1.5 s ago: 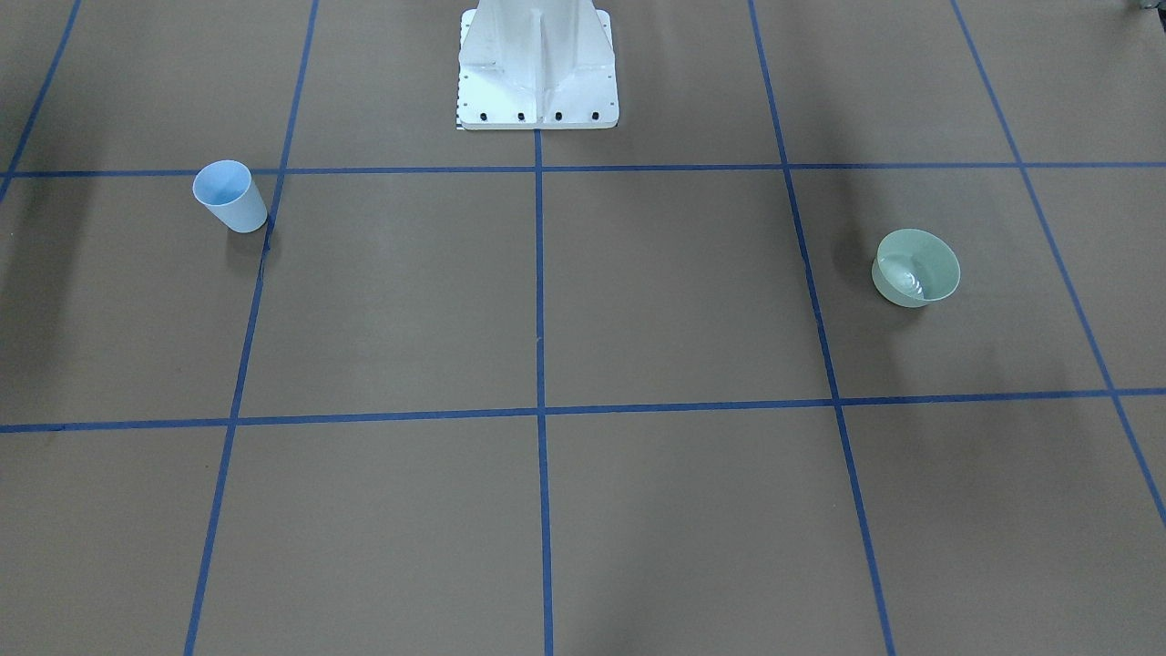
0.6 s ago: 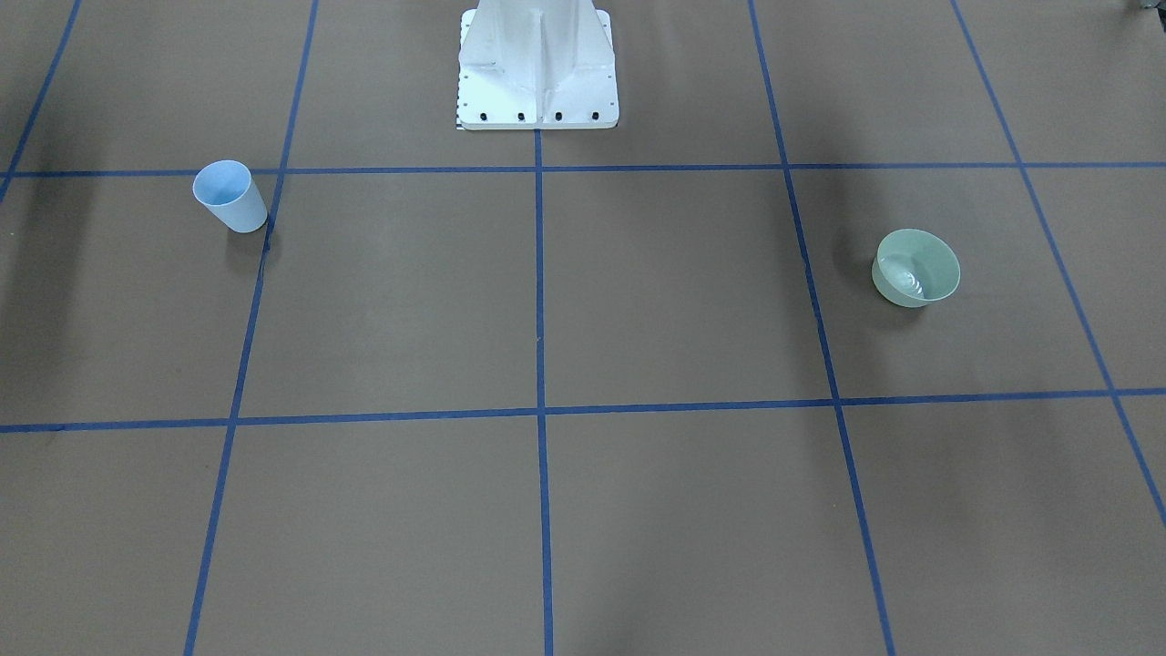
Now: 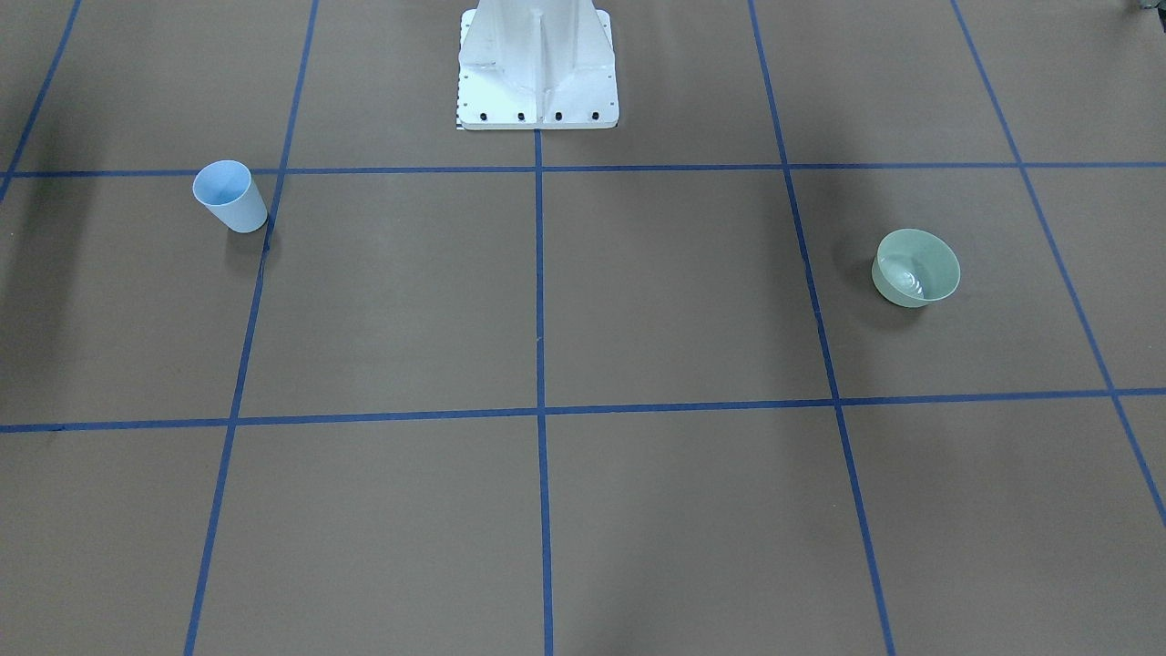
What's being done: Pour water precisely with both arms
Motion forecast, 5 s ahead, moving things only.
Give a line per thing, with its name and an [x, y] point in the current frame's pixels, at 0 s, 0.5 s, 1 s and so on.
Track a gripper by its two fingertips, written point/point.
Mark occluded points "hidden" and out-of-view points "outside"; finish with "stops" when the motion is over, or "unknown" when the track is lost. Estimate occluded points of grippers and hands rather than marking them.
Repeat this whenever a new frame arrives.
pale green bowl: [915, 268] [915, 268] [915, 268] [915, 268] [909, 268] [894, 269] [878, 271] [837, 277] [729, 297] [651, 304] [577, 310]
robot's left gripper: outside outside outside/[1128, 250] [1090, 262]/[1029, 249] [1020, 268]/[961, 261] [982, 270]/[929, 262] [944, 275]/[935, 273] [887, 286]/[886, 286] [775, 311]/[774, 311] [632, 308]/[630, 307] [571, 319]/[569, 318]

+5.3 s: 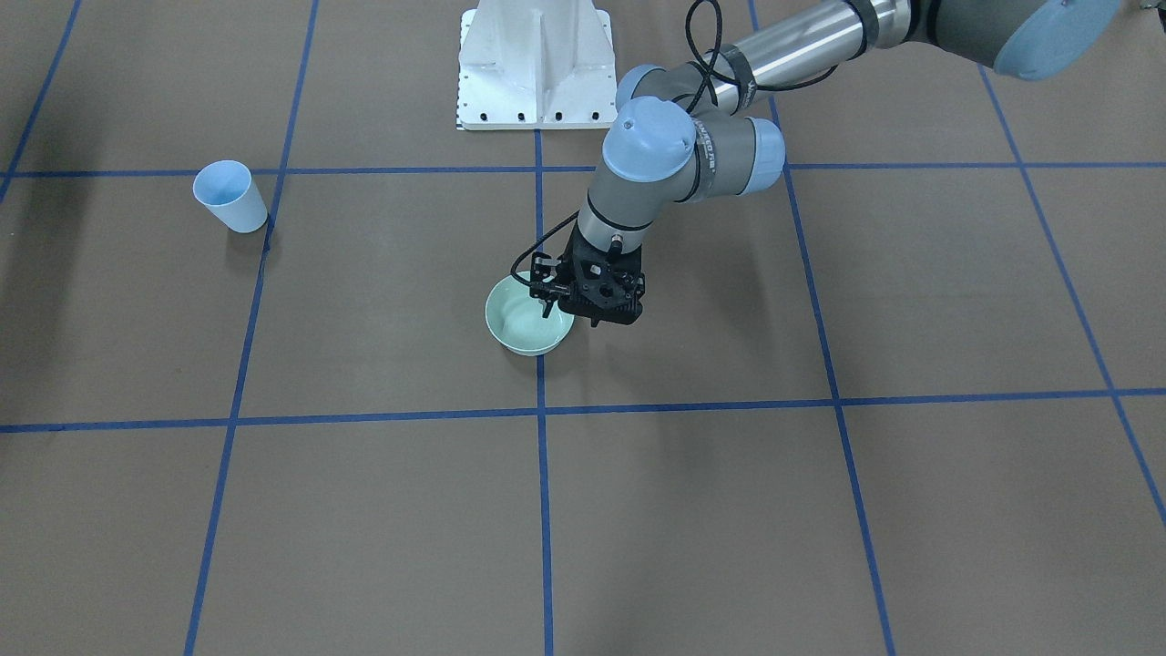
robot's left gripper: [588, 322]/[552, 315] [684, 297]/[617, 279] [928, 297]/[855, 269] outside/[1088, 272] outside outside stops
robot's right gripper: outside outside outside [46, 183]/outside [137, 169]/[73, 186] [178, 174]/[113, 189] [194, 181]/[134, 195] [203, 182]/[144, 192] [217, 188]/[163, 189] [208, 192]/[187, 194] [192, 197]/[190, 197]

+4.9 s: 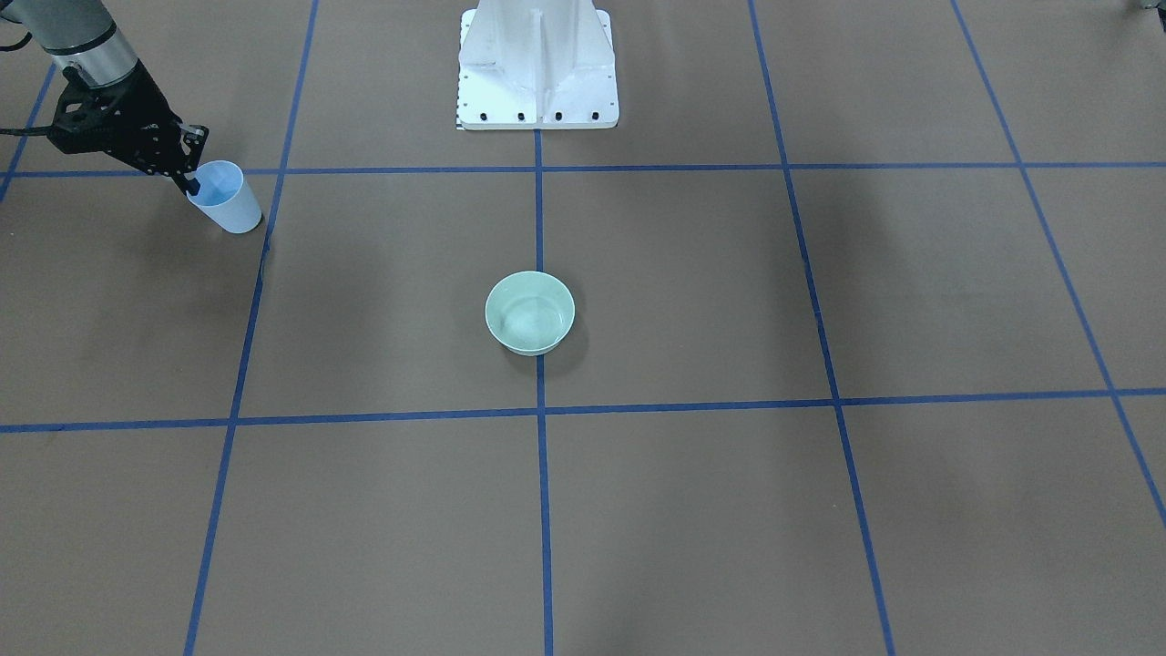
light blue cup: [224, 197] [257, 220] [289, 244] [322, 261] [358, 256] [397, 262] [440, 278] [452, 275] [460, 267] [465, 262] [466, 260]
robot's right gripper: [194, 196]/[192, 196] [180, 209]/[179, 210] [213, 250]/[211, 250] [288, 255]/[286, 255] [327, 239]/[325, 239] [362, 254]/[360, 253] [408, 266]/[406, 265] [444, 270]/[442, 270] [455, 257]/[453, 257] [455, 246]/[453, 246] [452, 247]/[450, 247]

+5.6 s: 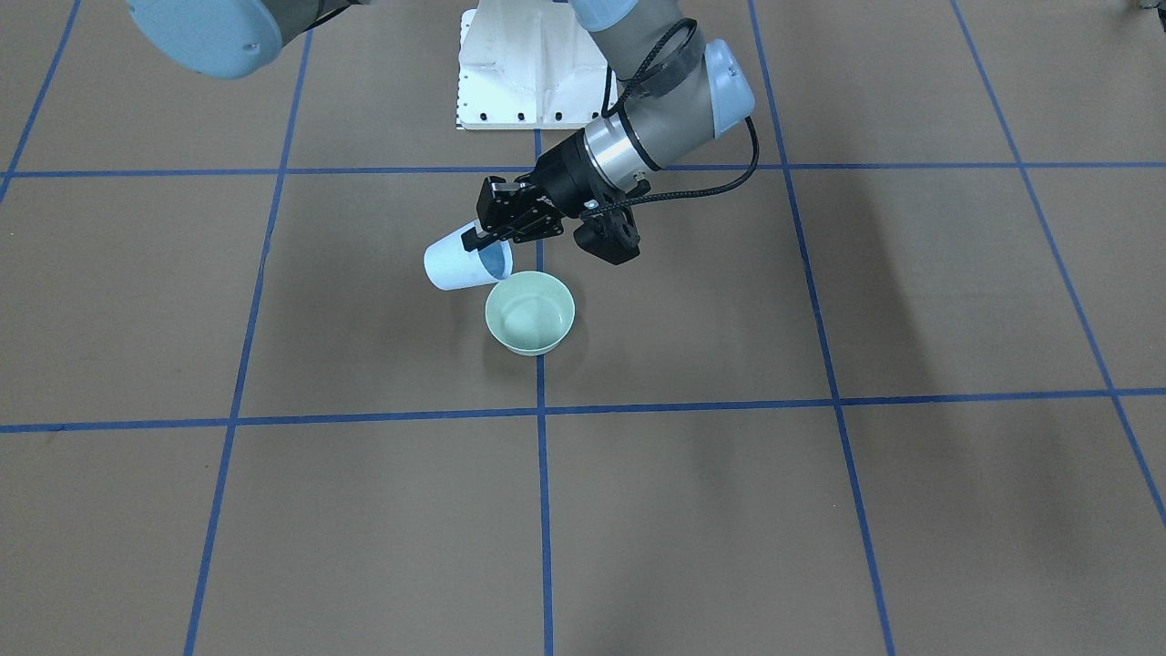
light blue cup: [468, 257] [470, 260] [469, 263] [471, 263] [475, 260] [478, 258] [481, 255] [490, 259] [490, 264] [430, 273] [380, 267]
robot's right gripper: [462, 247]/[461, 246] [468, 249]/[466, 249] [467, 253]/[466, 253] [467, 256]/[466, 256] [476, 251]/[475, 251] [475, 250]/[474, 250] [481, 247]/[480, 246] [499, 249]/[498, 248] [491, 253]/[490, 252] [419, 261]/[417, 260] [350, 259]/[347, 259]

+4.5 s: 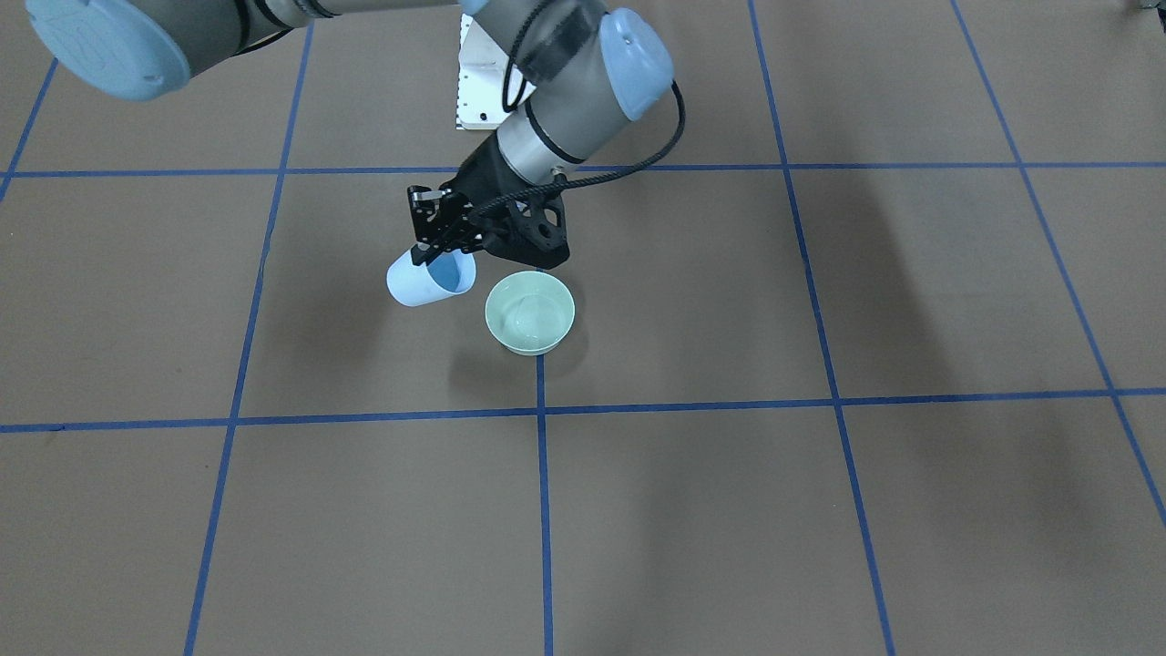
light blue cup: [432, 273] [382, 267] [357, 254] [336, 245] [306, 237] [279, 219] [252, 200] [235, 197] [226, 208] [217, 218] [215, 220]
robot's right gripper: [423, 261]/[421, 261] [352, 259]/[349, 259] [329, 244]/[327, 243] [304, 236]/[301, 236] [275, 237]/[273, 237] [231, 222]/[229, 222] [214, 195]/[212, 195] [205, 195]/[203, 195] [206, 200]/[196, 202] [220, 203]/[203, 207] [212, 210]/[143, 227]

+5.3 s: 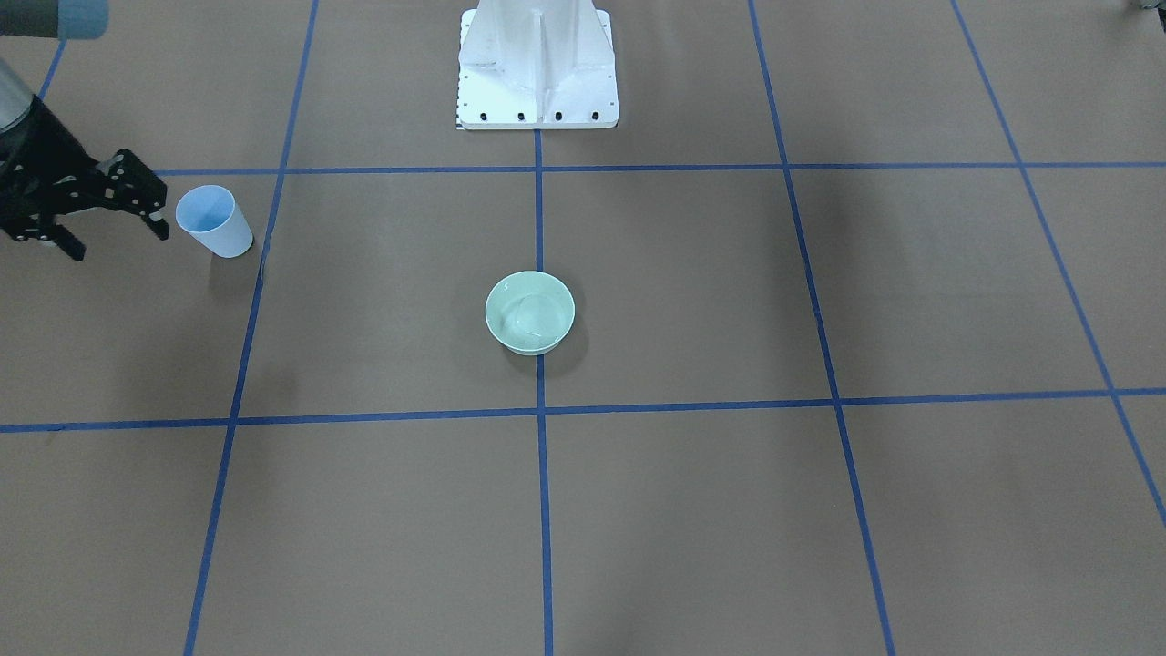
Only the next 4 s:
robot's left gripper: outside outside/[1149, 263] [1029, 289]/[972, 263] [857, 306]/[799, 287] [694, 294]/[632, 288] [599, 292]/[536, 296] [597, 303]/[542, 308] [588, 312]/[554, 315] [563, 307]/[562, 307]
robot's right gripper: [153, 241]/[74, 260] [7, 293]/outside outside outside outside stops

